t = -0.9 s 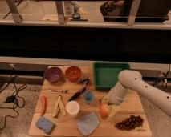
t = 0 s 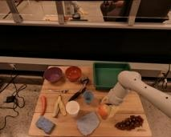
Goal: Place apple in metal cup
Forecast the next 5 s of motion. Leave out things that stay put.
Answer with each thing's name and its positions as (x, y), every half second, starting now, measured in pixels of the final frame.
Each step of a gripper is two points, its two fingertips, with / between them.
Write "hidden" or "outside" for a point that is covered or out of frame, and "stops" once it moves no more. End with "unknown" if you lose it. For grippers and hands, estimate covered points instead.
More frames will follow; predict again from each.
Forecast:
robot's right gripper: (105, 111)/(103, 108) (109, 117)/(101, 103) (110, 118)/(100, 101) (110, 118)/(100, 101) (110, 118)/(100, 101) (110, 118)/(100, 101) (112, 117)/(103, 99) (113, 117)/(104, 99) (118, 113)/(110, 95) (126, 107)/(119, 90) (132, 105)/(126, 87)

